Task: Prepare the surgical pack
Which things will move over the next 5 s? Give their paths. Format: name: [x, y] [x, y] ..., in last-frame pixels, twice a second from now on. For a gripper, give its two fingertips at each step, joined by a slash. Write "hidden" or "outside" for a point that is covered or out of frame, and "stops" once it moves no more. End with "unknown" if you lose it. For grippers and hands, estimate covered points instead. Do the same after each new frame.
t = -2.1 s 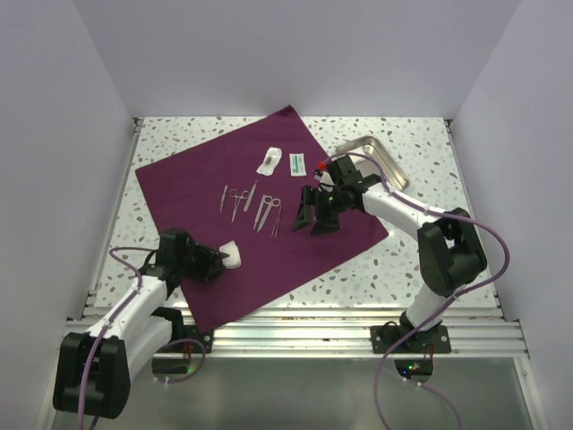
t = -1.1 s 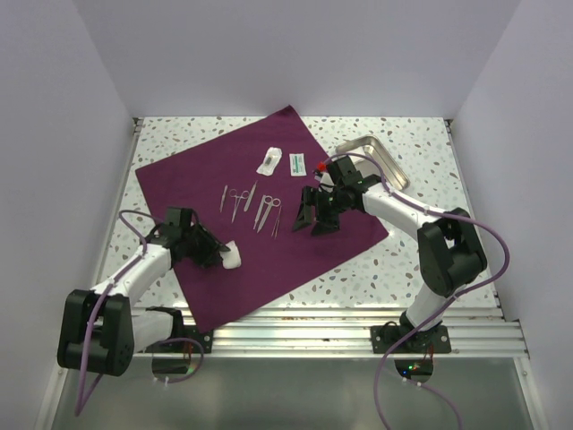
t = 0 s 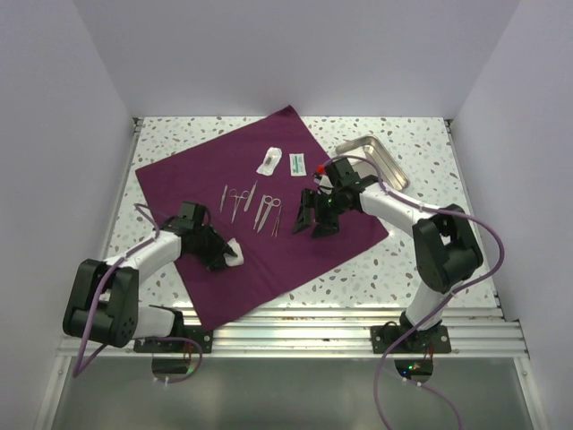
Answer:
white gauze pad: [233, 253] [233, 253] [233, 253] [235, 242] [240, 222] [244, 216] [245, 219] [280, 206] [326, 187] [366, 170] [365, 170]
robot's left gripper: [227, 264]/[235, 255] [228, 260]/[231, 257] [229, 258]/[230, 257] [228, 251]/[228, 251] [238, 225]/[238, 225] [240, 218]/[240, 218] [240, 220]/[240, 220] [238, 228]/[243, 224] [222, 202]/[237, 194] [227, 190]/[240, 182] [233, 192]/[246, 185]
robot's right gripper: [294, 232]/[311, 236] [294, 232]/[311, 236] [294, 231]/[311, 236] [289, 233]/[307, 238] [253, 234]/[267, 246] [245, 215]/[252, 231] [241, 212]/[246, 225] [241, 214]/[241, 214] [308, 163]/[308, 163] [367, 164]/[367, 164] [370, 166]/[370, 166]

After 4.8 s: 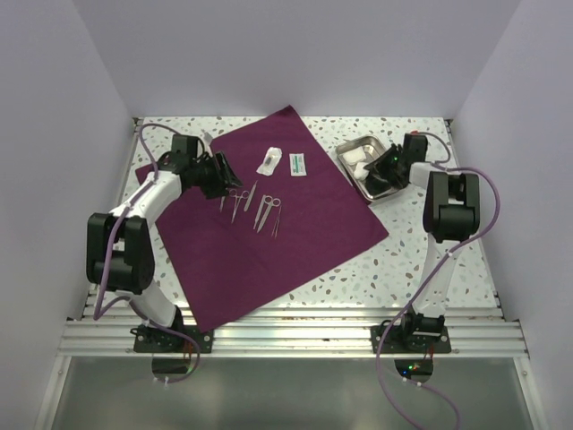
green and white flat packet: [297, 165] [297, 165] [297, 165] [297, 165] [297, 165] [297, 165] [297, 165] [297, 164] [305, 160] [332, 159] [365, 178]
robot's left gripper: [230, 192]/[243, 185] [239, 182]/[253, 176] [232, 178]/[249, 172] [228, 174]/[245, 170] [222, 184]/[240, 180] [222, 188]/[239, 184] [222, 188]/[240, 184] [222, 188]/[239, 184] [222, 188]/[240, 184] [224, 190]/[241, 186] [230, 194]/[246, 190]
robot's right gripper: [366, 169]/[366, 169] [370, 161]/[377, 168] [354, 158]/[373, 166] [303, 142]/[326, 144] [288, 166]/[312, 161] [286, 169]/[308, 164] [288, 168]/[305, 164] [291, 167]/[303, 165] [297, 160]/[307, 158] [337, 153]/[349, 153] [361, 165]/[376, 164]

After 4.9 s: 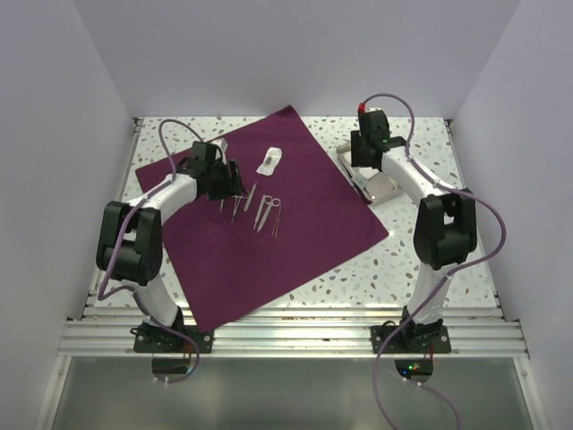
green and white flat packet: [361, 176] [379, 186] [380, 186] [380, 186] [380, 186] [380, 186] [380, 186] [380, 186] hidden hidden [380, 186]
long white sterile pouch: [269, 161] [269, 161] [269, 161] [269, 161] hidden hidden hidden [268, 159] [272, 173] [289, 182] [363, 166]
robot's left gripper: [228, 196]/[245, 192] [244, 167]/[264, 167] [259, 164]/[278, 170] [259, 160]/[277, 167] [263, 164]/[276, 168] [261, 162]/[271, 166] [260, 154]/[269, 156] [260, 165]/[268, 167] [265, 174]/[274, 176] [256, 171]/[275, 175] [227, 185]/[246, 185]
robot's right gripper: [358, 161]/[371, 160] [359, 169]/[381, 170] [345, 171]/[370, 176] [344, 183]/[369, 188] [343, 181]/[367, 186] [333, 181]/[357, 186] [308, 168]/[327, 181] [281, 147]/[296, 163] [266, 161]/[277, 174] [286, 171]/[288, 173] [365, 151]/[367, 152]

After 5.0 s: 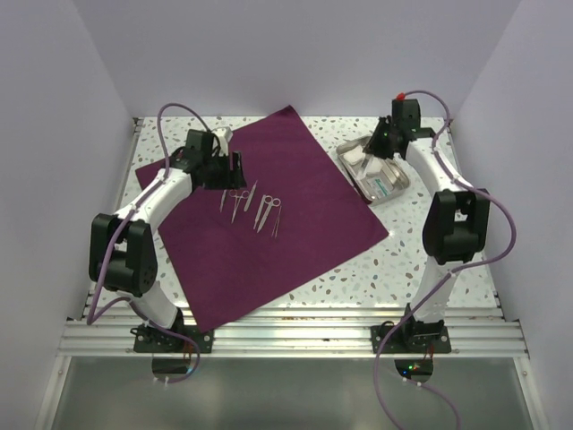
long white sterile pouch: [365, 166] [355, 193] [355, 192] [354, 191] [361, 185] [377, 171] [373, 179] [372, 180] hidden hidden hidden
thin steel tweezers: [277, 222] [277, 222] [277, 222] [277, 222] [277, 222] [277, 222] [277, 222] [277, 222] [278, 221] [282, 213] [299, 210]
robot's left gripper: [227, 185]/[246, 185] [221, 192]/[241, 191] [222, 192]/[242, 192] [233, 194]/[252, 195] [266, 208]/[285, 212] [270, 215]/[290, 219] [268, 218]/[283, 221] [275, 221]/[284, 222] [279, 220]/[281, 220] [283, 208]/[283, 208] [299, 206]/[299, 206]
robot's right gripper: [365, 151]/[367, 152] [368, 165]/[372, 166] [357, 173]/[375, 178] [359, 183]/[367, 186] [365, 179]/[365, 179] [384, 156]/[388, 158] [379, 167]/[397, 178] [345, 183]/[365, 191] [343, 187]/[363, 195] [320, 193]/[334, 201] [293, 193]/[304, 200]

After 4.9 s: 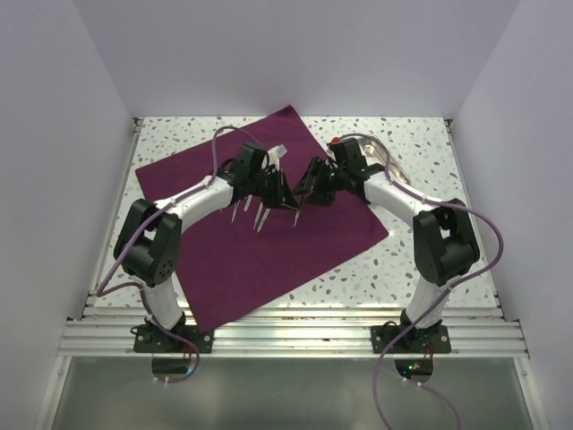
thin steel tweezers: [298, 211] [303, 205] [361, 168] [372, 171] [368, 171] [362, 170] [356, 170] [356, 170] hidden [356, 170] hidden
flat steel scalpel handle: [223, 199] [223, 199] [223, 199] [223, 199] [223, 199] [223, 199] [223, 199] [223, 198] [243, 192] [256, 192] [280, 188]
robot's left gripper: [299, 207]/[299, 207] [290, 203]/[299, 201] [259, 197]/[272, 197] [247, 190]/[261, 192] [229, 195]/[239, 196] [218, 196]/[225, 197] [219, 201]/[225, 202] [224, 204]/[224, 204] [244, 199]/[244, 199] [256, 201]/[256, 201] [252, 196]/[262, 194]
robot's right gripper: [293, 193]/[305, 201] [301, 193]/[302, 193] [359, 154]/[361, 154] [371, 160]/[372, 159] [356, 146]/[377, 142] [330, 158]/[351, 156] [325, 160]/[345, 158] [304, 161]/[326, 160] [263, 172]/[281, 182] [249, 178]/[263, 187] [258, 187]/[258, 187]

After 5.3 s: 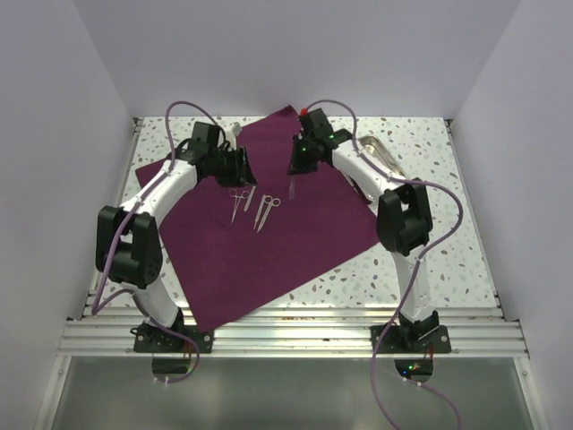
flat steel scalpel handle: [292, 185] [359, 168] [363, 178] [361, 182] [361, 182] [361, 182] hidden hidden hidden hidden hidden
ring-handled steel forceps: [237, 203] [237, 203] [237, 203] [237, 203] [237, 203] [239, 199] [245, 191] [245, 196] [243, 200] stops
robot's left gripper: [245, 185]/[256, 183] [226, 197]/[242, 197] [228, 207]/[244, 207] [232, 211]/[238, 212] [232, 215]/[235, 215] [236, 211]/[236, 211] [244, 201]/[244, 201] [247, 200]/[247, 200] [240, 203]/[249, 203] [236, 212]/[242, 213] [238, 212]/[241, 212]
robot's right gripper: [291, 172]/[291, 172] [368, 151]/[368, 151] [356, 157]/[369, 154] [343, 164]/[356, 164] [338, 170]/[351, 171] [297, 175]/[314, 177] [256, 187]/[272, 197] [244, 188]/[254, 194] [248, 194]/[262, 201] [289, 177]/[305, 184] [285, 177]/[300, 184]

